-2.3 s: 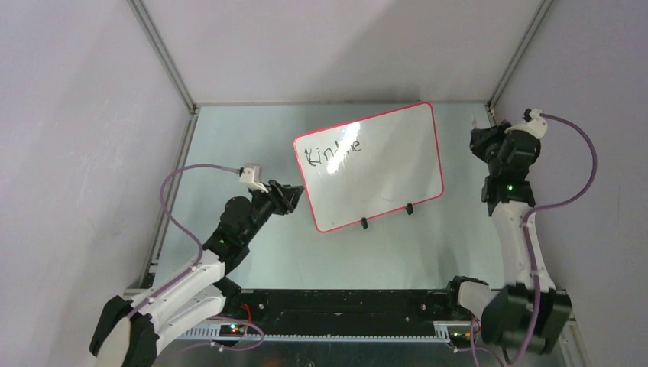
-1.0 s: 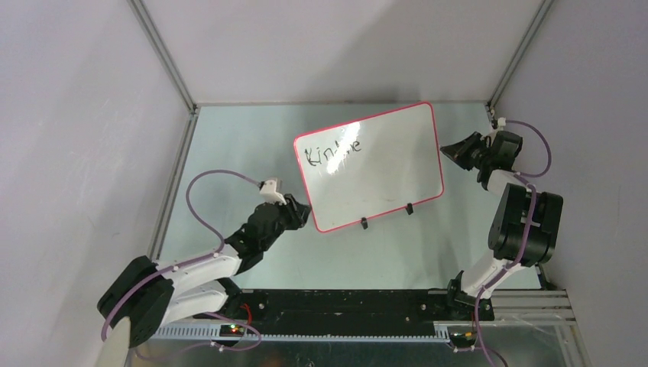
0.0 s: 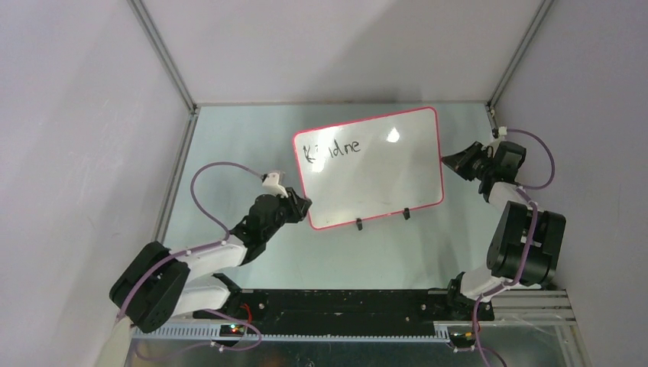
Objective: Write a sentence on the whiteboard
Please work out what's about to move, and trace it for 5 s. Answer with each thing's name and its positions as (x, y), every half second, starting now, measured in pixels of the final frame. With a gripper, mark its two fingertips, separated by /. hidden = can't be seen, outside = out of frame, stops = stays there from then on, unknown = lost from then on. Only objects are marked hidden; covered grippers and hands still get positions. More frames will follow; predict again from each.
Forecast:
white marker pen: hidden hidden (475, 149) (452, 94) (423, 83) (390, 105) (361, 124) stops
robot's left gripper: (303, 201)/(309, 200) (299, 197)/(308, 197) (280, 183)/(291, 182) (252, 109)/(265, 106) (271, 133)/(284, 132) (286, 130)/(292, 132) (292, 131)/(297, 133) (297, 131)/(301, 133) (297, 130)/(303, 133) (299, 128)/(304, 132) (302, 128)/(307, 131)
robot's right gripper: (442, 159)/(444, 160) (448, 161)/(449, 162) (475, 150)/(476, 151) (445, 100)/(447, 102) (409, 118)/(411, 118) (371, 126)/(373, 125) (367, 128)/(369, 127) (365, 132)/(367, 131) stops

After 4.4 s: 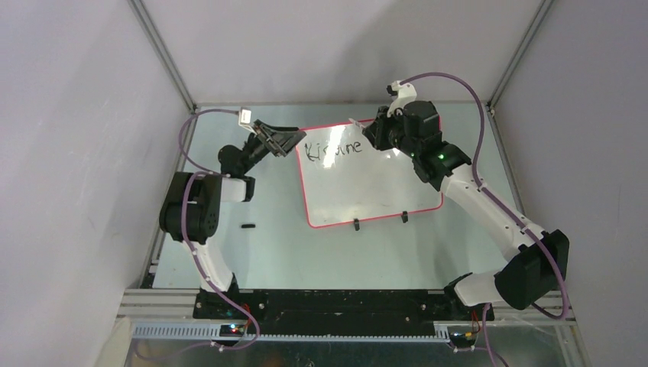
white marker pen: (360, 126) (361, 128) (361, 130) (360, 130) (360, 130) (360, 130) (360, 130) (360, 130) (359, 136) (359, 135) (364, 142)

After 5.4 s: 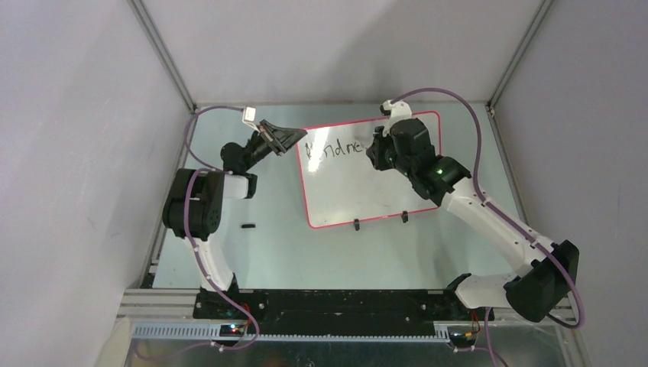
white marker pen: (366, 148) (372, 148) (372, 148) (373, 148) (373, 149) (373, 150) (372, 151) (371, 154) (370, 158) (372, 162) (382, 156)
robot's right gripper: (370, 151)/(372, 150) (376, 152)/(378, 151) (379, 152)/(381, 151) (378, 152)/(380, 152) (377, 151)/(379, 151) (374, 151)/(376, 151) (374, 154)/(376, 154) (378, 157)/(380, 156) (378, 160)/(380, 160) (373, 163)/(375, 163) (387, 157)/(389, 156)

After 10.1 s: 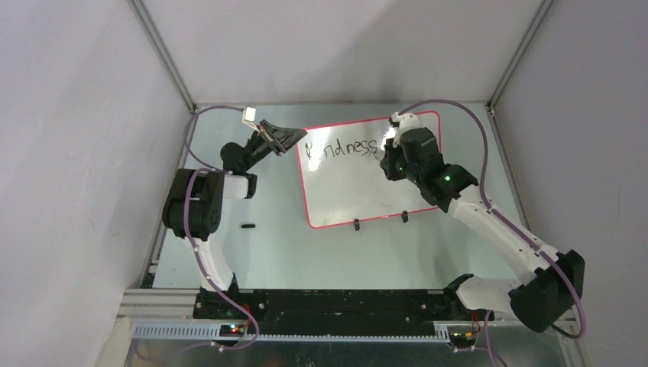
white marker pen: (381, 160) (387, 157) (391, 154) (393, 153) (394, 152) (396, 151) (401, 149) (400, 151) (397, 153) (394, 155) (401, 152)
robot's right gripper: (383, 163)/(385, 163) (398, 159)/(400, 158) (398, 157)/(400, 157) (398, 157)/(400, 157) (398, 157)/(400, 157) (401, 156)/(403, 155) (405, 154)/(407, 154) (403, 154)/(405, 154) (400, 156)/(403, 156) (398, 157)/(400, 157) (405, 156)/(407, 156)

